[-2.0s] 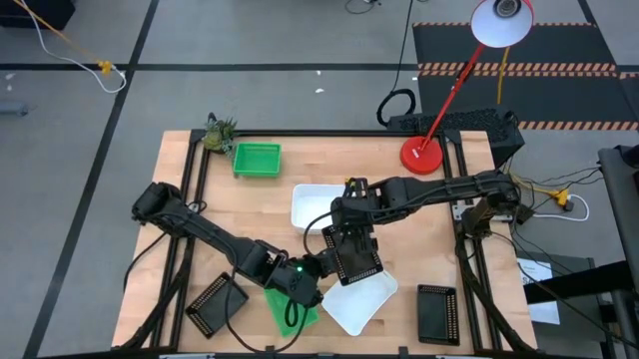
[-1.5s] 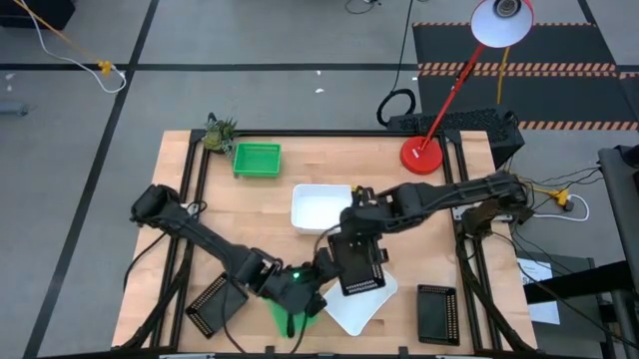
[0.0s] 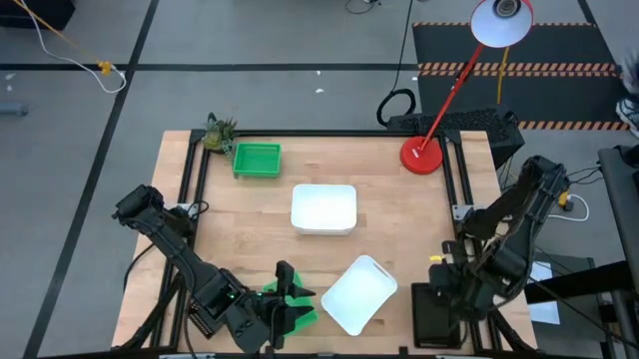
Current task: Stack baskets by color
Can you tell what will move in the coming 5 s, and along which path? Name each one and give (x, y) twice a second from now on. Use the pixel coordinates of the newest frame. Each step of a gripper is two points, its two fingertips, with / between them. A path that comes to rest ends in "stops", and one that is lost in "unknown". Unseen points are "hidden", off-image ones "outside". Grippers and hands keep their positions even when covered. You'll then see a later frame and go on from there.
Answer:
robot's left gripper: (317, 293)/(315, 307) (316, 294)/(314, 308) (317, 293)/(315, 307) (317, 293)/(315, 306) (317, 293)/(315, 306) (317, 293)/(315, 306) (317, 295)/(315, 309) (325, 287)/(322, 300) (339, 274)/(339, 286) (339, 268)/(342, 279) (340, 271)/(340, 272)
robot's right gripper: (440, 286)/(440, 286) (442, 280)/(442, 280) (441, 282)/(441, 282) (440, 282)/(440, 282) (439, 283)/(438, 283) (442, 288)/(442, 286) (442, 290)/(441, 283) (423, 276)/(422, 269) (390, 241)/(390, 234) (383, 234)/(383, 226) (383, 234)/(383, 226)

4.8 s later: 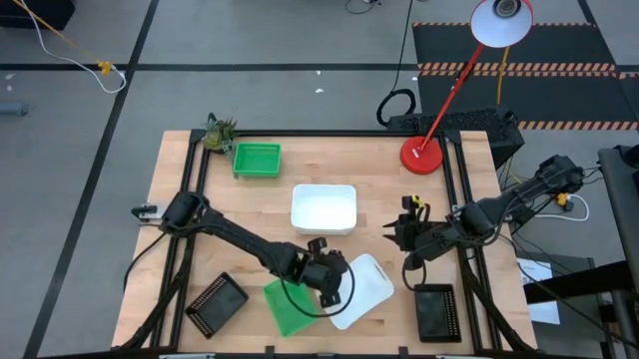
white plastic basket: (356, 291) (349, 284) (340, 269) (326, 226) (321, 204) (321, 197) (322, 201) (324, 204) stops
green plastic basket: (291, 304) (278, 306) (269, 308) stops
robot's left gripper: (340, 270)/(341, 275) (342, 268)/(342, 268) (335, 244)/(335, 244) (320, 192)/(320, 192) (319, 174)/(319, 174) (320, 173)/(320, 173) (324, 175)/(324, 175) (325, 179)/(325, 180) (323, 178)/(323, 183) (317, 192)/(318, 198) (293, 249)/(294, 255)

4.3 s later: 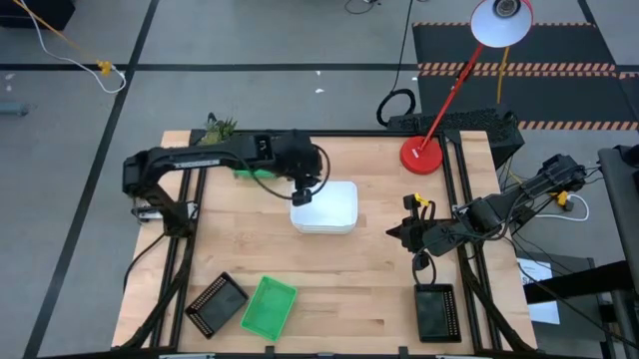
black plastic basket: (217, 305) (217, 305) (217, 305) hidden (217, 305) (217, 304) (217, 301) (231, 268) (258, 239) (311, 248) (332, 249)
robot's left gripper: (320, 175)/(321, 181) (307, 231)/(307, 238) (277, 279)/(277, 286) (238, 314)/(240, 321) (213, 328)/(215, 334) (213, 323)/(219, 338) (210, 323)/(214, 333) (206, 303)/(206, 303) (244, 252)/(244, 253) (292, 256)/(292, 257) (309, 251)/(309, 251)
robot's right gripper: (386, 231)/(386, 231) (386, 231)/(386, 231) (383, 232)/(383, 232) (378, 234)/(378, 234) (378, 234)/(378, 234) (378, 234)/(378, 234) (378, 234)/(378, 234) (376, 234)/(376, 234) (359, 219)/(359, 219) (361, 237)/(361, 237) (370, 233)/(370, 233)

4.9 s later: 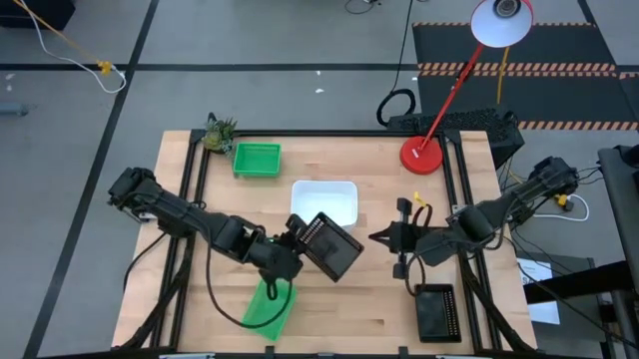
black plastic basket: (330, 246) (338, 260) (346, 273) (349, 273) (352, 272) (356, 274) (363, 276) (397, 301) (421, 315) (437, 322) (440, 317)
robot's left gripper: (306, 249)/(306, 250) (322, 264)/(321, 265) (328, 268)/(327, 268) (332, 266)/(331, 267) (333, 266)/(332, 267) (336, 265)/(335, 266) (345, 263)/(339, 270) (338, 261)/(332, 272) (330, 275)/(327, 287) (326, 285)/(324, 297) (327, 282)/(325, 294)
robot's right gripper: (369, 236)/(369, 236) (351, 233)/(351, 226) (358, 233)/(358, 225) (350, 242)/(348, 235) (346, 249)/(344, 241) (348, 246)/(347, 244) (364, 252)/(364, 252) (399, 271)/(398, 270) (427, 288)/(427, 287) (439, 297)/(439, 297) (444, 292)/(444, 291)

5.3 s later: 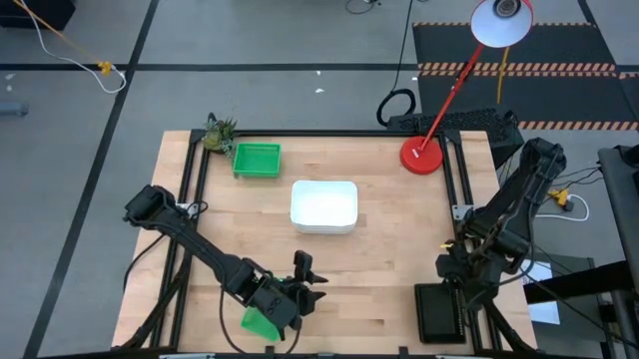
green plastic basket: (269, 308) (269, 308) (269, 308) (269, 308) (269, 308) (269, 308) (269, 307) (269, 277) (268, 238) (256, 203) (245, 169)
robot's left gripper: (329, 281)/(327, 293) (333, 271)/(330, 283) (336, 268)/(332, 279) (300, 283)/(296, 295) (261, 322)/(256, 334) (260, 334)/(255, 346) (263, 331)/(261, 338) (274, 304)/(274, 304) (262, 264)/(262, 265) (257, 213)/(257, 213) (254, 174)/(254, 175)
robot's right gripper: (444, 287)/(444, 286) (443, 284)/(442, 281) (442, 285)/(442, 279) (406, 274)/(406, 269) (375, 260)/(376, 254) (368, 264)/(369, 258) (367, 261)/(367, 255) (367, 261)/(367, 255) (365, 254)/(365, 249) (362, 245)/(362, 239) (360, 235)/(360, 230)

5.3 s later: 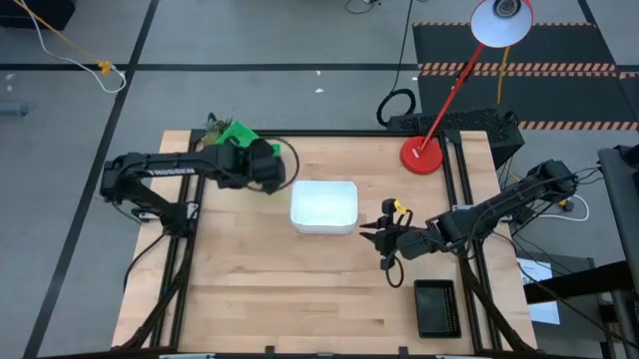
green plastic basket: (238, 148) (244, 149) (250, 151) (256, 154) (256, 156) (256, 157) (256, 158) (256, 159) (256, 155) (260, 151) (267, 148)
robot's left gripper: (259, 159)/(260, 159) (267, 147)/(268, 147) (275, 155)/(276, 155) (273, 155)/(274, 155) (273, 154)/(277, 156) (282, 150)/(288, 155) (268, 172)/(274, 177) (272, 155)/(279, 158) (274, 153)/(279, 155) (279, 149)/(279, 149) (280, 142)/(280, 142)
robot's right gripper: (359, 231)/(359, 226) (359, 231)/(359, 226) (363, 235)/(363, 230) (366, 241)/(366, 236) (367, 242)/(366, 236) (367, 247)/(366, 241) stops

